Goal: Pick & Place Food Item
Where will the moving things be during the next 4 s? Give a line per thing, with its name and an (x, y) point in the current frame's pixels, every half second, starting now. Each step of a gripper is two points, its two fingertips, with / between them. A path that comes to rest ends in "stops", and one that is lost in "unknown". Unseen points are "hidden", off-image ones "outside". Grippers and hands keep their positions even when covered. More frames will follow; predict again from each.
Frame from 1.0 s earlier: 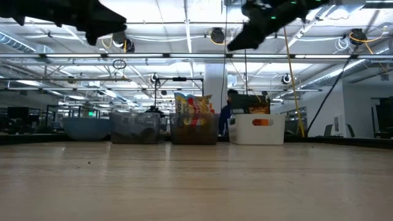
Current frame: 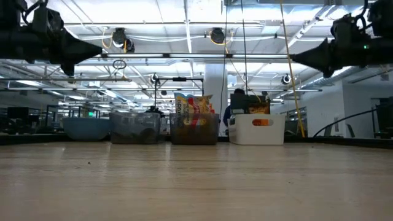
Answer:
robot's left gripper: (103, 50)/(103, 49) (104, 65)/(104, 65) stops
robot's right gripper: (293, 57)/(293, 57) (294, 76)/(294, 76) stops

